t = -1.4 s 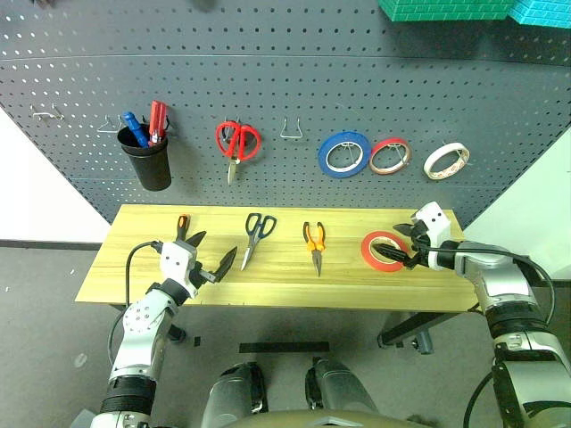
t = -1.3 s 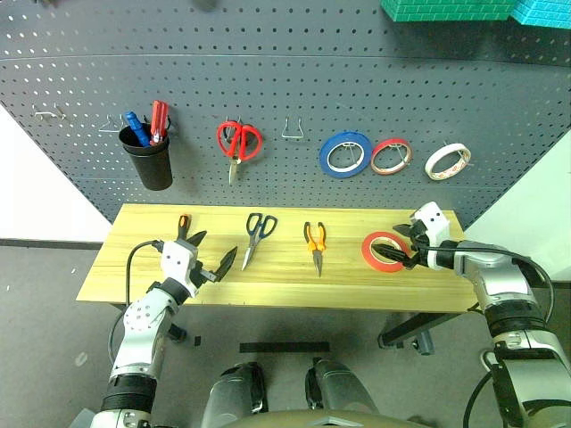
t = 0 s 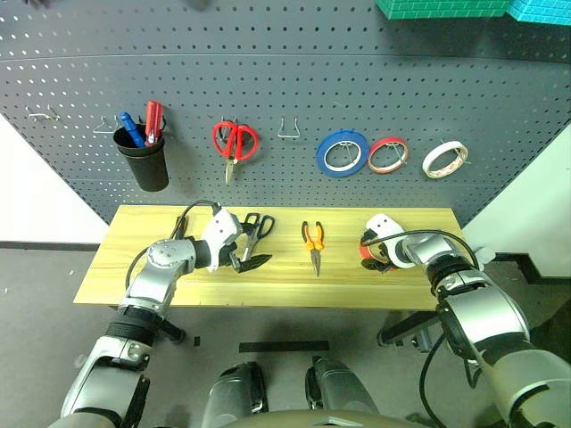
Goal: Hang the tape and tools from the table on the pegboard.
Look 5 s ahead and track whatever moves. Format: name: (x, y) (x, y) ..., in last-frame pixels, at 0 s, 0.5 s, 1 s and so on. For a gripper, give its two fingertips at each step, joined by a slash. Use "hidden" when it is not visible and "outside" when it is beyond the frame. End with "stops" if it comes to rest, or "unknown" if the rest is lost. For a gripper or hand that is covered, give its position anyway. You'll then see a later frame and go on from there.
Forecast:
large red tape roll: (383, 250) (383, 250) (384, 250) (390, 237) (399, 223) (400, 220) (400, 220) (398, 220) (398, 216) (405, 195) (416, 164)
orange-handled pliers: (314, 244) (314, 244) (314, 244) (317, 233) (319, 223) (320, 220) stops
blue-handled scissors: (255, 235) (255, 235) (255, 235) (256, 223) (256, 212) (255, 210) stops
black and orange screwdriver: (178, 238) (178, 238) (178, 237) (176, 226) (172, 213) (170, 211) stops
left gripper: (256, 226)/(272, 255) (277, 240)/(285, 272) (273, 243)/(282, 276) (257, 239)/(270, 272) (255, 235)/(269, 267) (257, 231)/(272, 263) (259, 231)/(273, 262) (257, 232)/(271, 264) (255, 229)/(270, 261) (255, 224)/(271, 257) (255, 224)/(269, 255)
right gripper: (367, 236)/(362, 262) (361, 238)/(358, 262) (359, 234)/(349, 258) (359, 219)/(346, 243) (371, 202)/(354, 226) (378, 198)/(360, 220) (383, 201)/(367, 223) (383, 209)/(371, 230) (386, 217)/(378, 225) (393, 200)/(385, 206) (407, 178)/(397, 185)

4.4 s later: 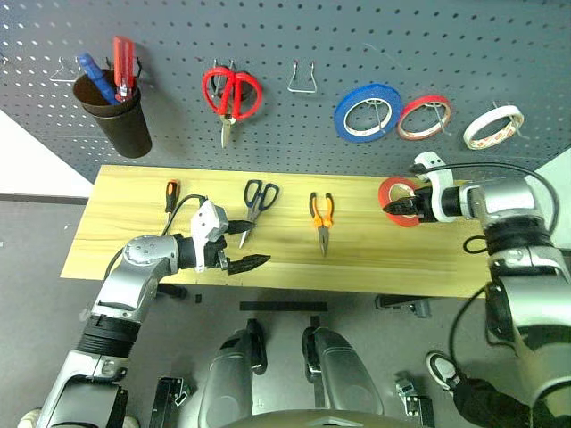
large red tape roll: (402, 202) (414, 170) (431, 128) (446, 112) (434, 133) (411, 122) (426, 133) (427, 135) (430, 135) stops
left gripper: (255, 224)/(271, 257) (255, 224)/(270, 255) (252, 221)/(267, 253) (250, 218)/(266, 250) (248, 218)/(264, 249) (246, 219)/(263, 250) (242, 221)/(260, 250) (241, 223)/(260, 252) (241, 225)/(260, 254) (238, 225)/(258, 254) (232, 224)/(252, 251)
right gripper: (391, 204)/(383, 210) (404, 183)/(395, 189) (420, 146)/(408, 155) (433, 133)/(420, 145) (421, 155)/(410, 164) (392, 145)/(383, 152) (418, 148)/(395, 172) (414, 142)/(389, 171) (400, 128)/(374, 159) (395, 174)/(378, 202) (366, 213)/(348, 233)

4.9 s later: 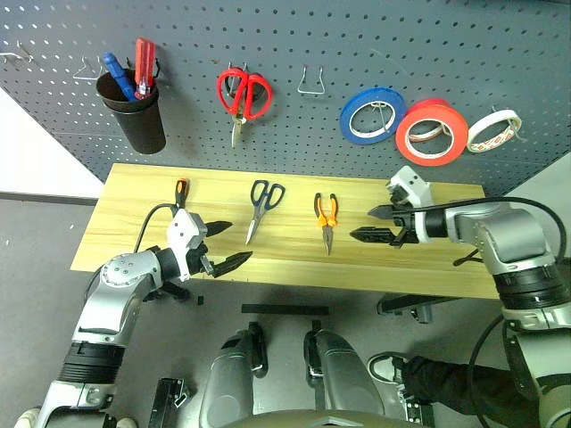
large red tape roll: (432, 136) (432, 136) (431, 137) (431, 137) (432, 137) (432, 137) (432, 137) (438, 129) (445, 121) stops
orange-handled pliers: (327, 219) (327, 220) (327, 220) (327, 220) (327, 220) (327, 220) (327, 220) (327, 216) (328, 211) (324, 209) (321, 209)
black and orange screwdriver: (179, 206) (180, 206) (180, 207) (180, 207) (181, 207) (181, 207) (181, 207) (176, 202) (172, 197) stops
left gripper: (233, 224)/(253, 251) (226, 223)/(247, 250) (221, 222)/(244, 249) (221, 222)/(244, 249) (222, 223)/(244, 250) (222, 221)/(244, 248) (214, 215)/(237, 241) (212, 207)/(234, 233) (220, 206)/(240, 232) (221, 212)/(242, 238) (220, 216)/(241, 242)
right gripper: (368, 212)/(350, 234) (362, 214)/(341, 231) (359, 214)/(335, 228) (361, 213)/(337, 226) (362, 213)/(338, 226) (362, 212)/(338, 225) (349, 205)/(321, 219) (345, 198)/(320, 211) (337, 192)/(312, 208) (330, 194)/(308, 211) (327, 201)/(311, 214)

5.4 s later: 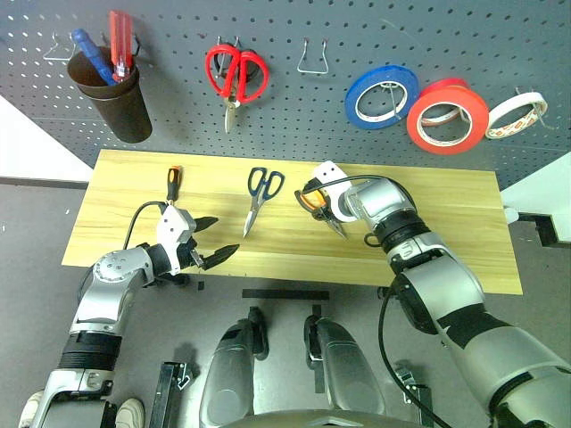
large red tape roll: (448, 120) (446, 124) (438, 126) (427, 129) (419, 134) (415, 139) (411, 140) (408, 142) (408, 145) (415, 148) (427, 141)
orange-handled pliers: (319, 210) (322, 157) (322, 88) (322, 32) (311, 13) (303, 28) (303, 61) (305, 88) (305, 95) (313, 94) (322, 82)
blue-handled scissors: (261, 195) (261, 199) (259, 203) (257, 206) (257, 209) (257, 210) (257, 210) (258, 212) (260, 215) (266, 214) (269, 208)
black and orange screwdriver: (172, 196) (173, 199) (171, 205) (170, 208) (172, 211) (174, 212) (175, 213) (178, 214) (182, 217) (188, 214) (191, 205)
left gripper: (219, 218)/(240, 244) (210, 202)/(233, 229) (200, 181)/(223, 209) (181, 145)/(208, 178) (162, 119)/(192, 154) (155, 116)/(185, 151) (154, 119)/(185, 153) (153, 129)/(186, 162) (156, 174)/(189, 197) (183, 191)/(219, 200) (209, 202)/(245, 203)
right gripper: (325, 207)/(315, 215) (325, 158)/(314, 166) (320, 94)/(307, 102) (318, 34)/(304, 38) (308, 12)/(294, 13) (303, 29)/(288, 30) (310, 47)/(288, 53) (324, 52)/(291, 61) (334, 97)/(306, 108) (343, 155)/(319, 168) (344, 195)/(327, 215)

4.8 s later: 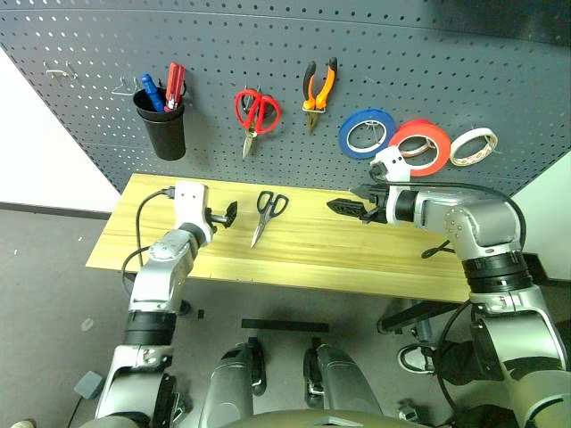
large red tape roll: (419, 149) (438, 130) (453, 117) (450, 116) (446, 115) (441, 116) (437, 124) (431, 134) (426, 137) stops
orange-handled pliers: (318, 94) (329, 65) (336, 43) (333, 43) (328, 44) (324, 46) (324, 58) (324, 74) (322, 83) stops
blue-handled scissors: (269, 214) (270, 199) (270, 188) (266, 189) (262, 190) (253, 198) (238, 202) (227, 172) (224, 129) (229, 122) (246, 129)
black and orange screwdriver: (192, 212) (189, 195) (184, 186) (182, 188) (179, 189) (178, 192) (183, 197) (189, 204) (191, 210) (192, 211) hidden
left gripper: (200, 202)/(236, 202) (223, 203)/(259, 205) (237, 192)/(275, 195) (247, 197)/(269, 199) (256, 202)/(263, 203) (246, 210)/(253, 212) (226, 216)/(234, 220) (217, 192)/(225, 197) (218, 155)/(226, 160) (223, 147)/(232, 151) (239, 152)/(247, 156)
right gripper: (349, 190)/(327, 204) (336, 202)/(327, 231) (344, 191)/(333, 217) (348, 189)/(334, 214) (351, 186)/(336, 210) (352, 180)/(336, 204) (349, 169)/(335, 193) (350, 161)/(337, 183) (352, 146)/(341, 170) (355, 138)/(344, 164) (360, 141)/(347, 167)

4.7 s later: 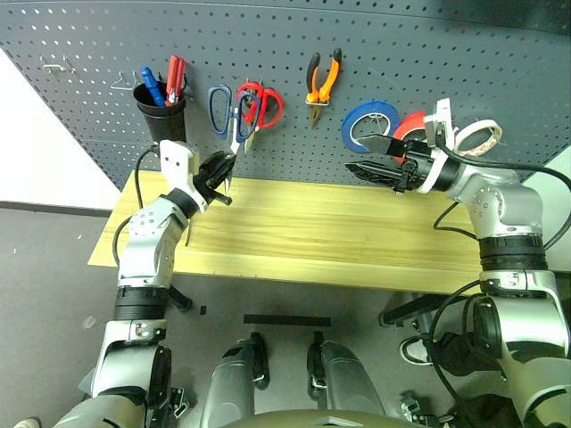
large red tape roll: (423, 139) (421, 139) (419, 139) (414, 138) (412, 138) (423, 138) (446, 121) (462, 102) (466, 91) (470, 80) (468, 77)
orange-handled pliers: (321, 86) (320, 86) (319, 86) (313, 86) (312, 86) (322, 81) (336, 53) (342, 24) (339, 14) (336, 4) (331, 2)
blue-handled scissors: (234, 128) (254, 129) (254, 125) (254, 121) (253, 120) (260, 115) (263, 91) (260, 68) (253, 56) (247, 45) (242, 43)
black and orange screwdriver: (192, 211) hidden hidden hidden (189, 210) (194, 205) (191, 188) (184, 175) (177, 170) (170, 165) (171, 165)
left gripper: (228, 152)/(236, 155) (245, 152)/(253, 156) (246, 144)/(253, 149) (231, 122)/(255, 131) (173, 153)/(206, 157) (142, 178)/(177, 180) (146, 180)/(180, 182) (151, 172)/(185, 174) (152, 166)/(185, 168) (154, 160)/(186, 162) (161, 160)/(181, 162)
right gripper: (357, 139)/(345, 165) (361, 143)/(349, 168) (365, 146)/(350, 169) (365, 149)/(349, 174) (331, 174)/(319, 199) (300, 189)/(290, 213) (290, 187)/(279, 212) (297, 184)/(283, 209) (312, 186)/(295, 208) (327, 188)/(307, 207) (336, 189)/(315, 207)

